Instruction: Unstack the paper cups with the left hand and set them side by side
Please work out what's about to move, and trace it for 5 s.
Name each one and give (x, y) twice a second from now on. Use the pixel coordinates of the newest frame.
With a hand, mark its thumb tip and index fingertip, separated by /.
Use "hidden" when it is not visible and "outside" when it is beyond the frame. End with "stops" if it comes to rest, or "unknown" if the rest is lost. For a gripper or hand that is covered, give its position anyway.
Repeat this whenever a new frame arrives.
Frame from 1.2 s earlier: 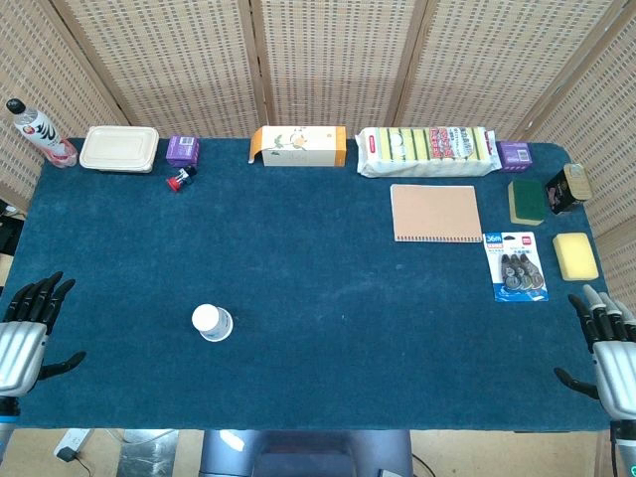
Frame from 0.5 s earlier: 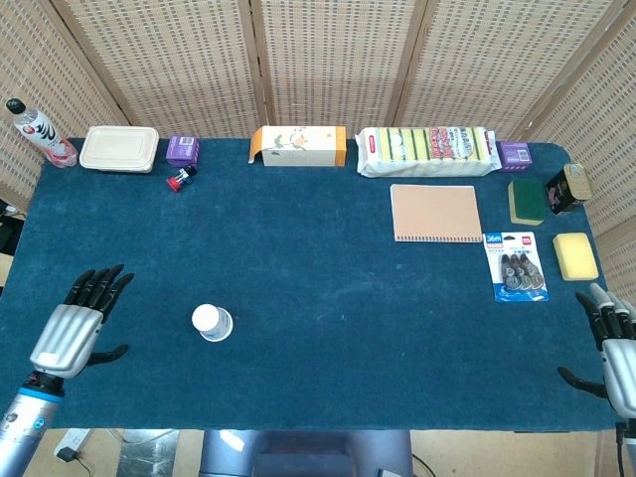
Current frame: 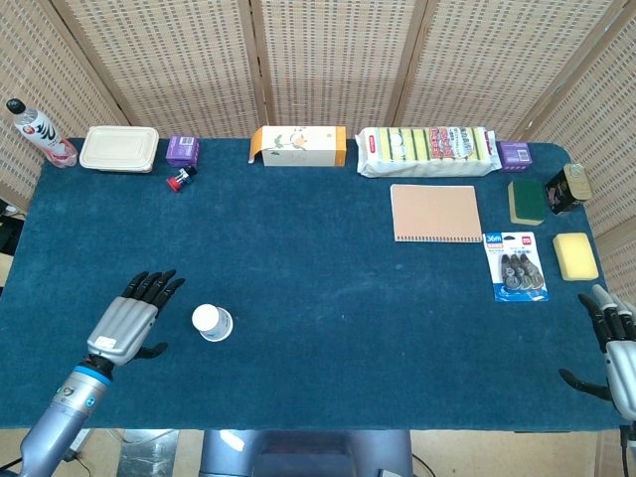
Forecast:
white paper cup: (212, 322) (212, 322) (212, 322) (210, 318) (202, 310) (163, 302) (172, 311) (193, 315) stops
white paper cup: hidden hidden hidden (214, 320) (216, 320) (216, 320) (216, 320) (228, 323) stops
left robot hand: (166, 345)/(184, 280) (198, 337)/(216, 289) (202, 335)/(214, 300) (197, 331)/(209, 296) (189, 324)/(201, 290) (150, 319)/(159, 282) (160, 323)/(169, 290) (184, 326)/(194, 293) (184, 330)/(193, 289) (170, 338)/(180, 269) (129, 337)/(127, 265)

